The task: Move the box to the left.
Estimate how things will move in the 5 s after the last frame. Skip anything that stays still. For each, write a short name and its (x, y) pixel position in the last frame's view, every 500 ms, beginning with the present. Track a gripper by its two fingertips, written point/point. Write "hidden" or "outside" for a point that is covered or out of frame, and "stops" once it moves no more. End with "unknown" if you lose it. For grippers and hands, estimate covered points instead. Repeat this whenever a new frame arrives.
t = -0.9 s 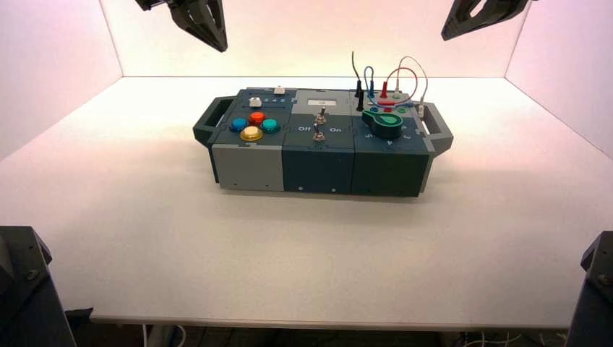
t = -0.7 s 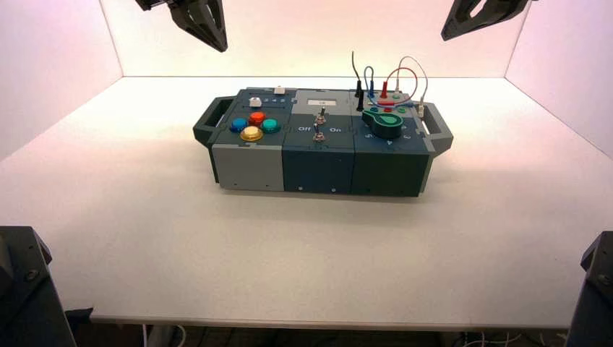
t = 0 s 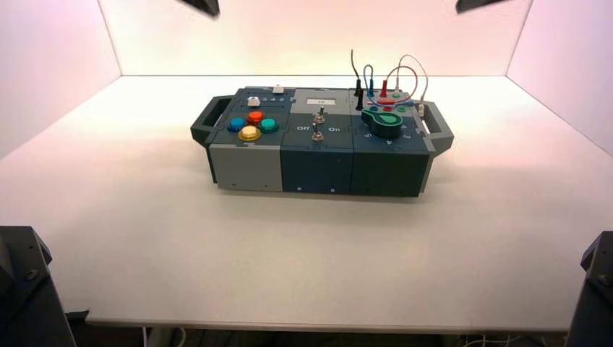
grey and blue control box with handles: (322, 140) (322, 140) (322, 140) (322, 140) (322, 140) (322, 140) (322, 140) (322, 140) (322, 140) (322, 140) (296, 140)
robot's left gripper: (211, 11)/(211, 11) outside (184, 26)/(186, 25) (176, 59)/(212, 60) (170, 70)/(233, 72) (178, 87)/(239, 90) (168, 92)/(228, 94) (174, 107)/(232, 110) (176, 119)/(232, 124) (175, 124)/(228, 129) (168, 125)/(217, 128)
robot's right gripper: (472, 3)/(473, 3) outside (537, 20)/(537, 20) (537, 36)/(541, 37) (492, 54)/(557, 59) (475, 81)/(537, 85) (440, 92)/(503, 97) (415, 111)/(476, 112) (415, 123)/(475, 124) (411, 132)/(470, 132) (393, 134)/(450, 134)

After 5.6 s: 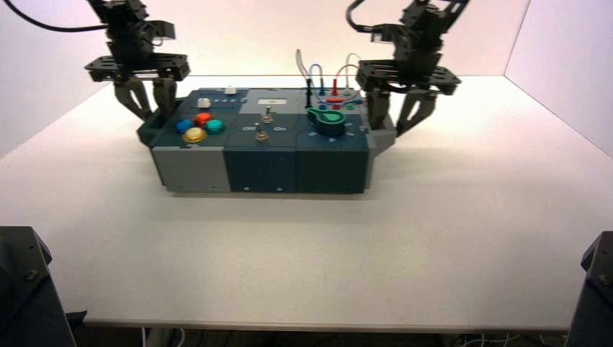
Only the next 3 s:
grey and blue control box with handles: (265, 140) (250, 141) (244, 141) stops
robot's left gripper: (132, 120)/(181, 121) (115, 121)/(165, 121) (114, 118)/(164, 118) (108, 97)/(159, 97) (95, 63)/(149, 64) (92, 48)/(127, 48) (126, 49)/(126, 49)
robot's right gripper: (355, 133)/(411, 133) (332, 136)/(387, 134) (332, 136)/(389, 134) (330, 112)/(388, 112) (325, 80)/(385, 82) (347, 47)/(389, 49) (380, 18)/(381, 18)

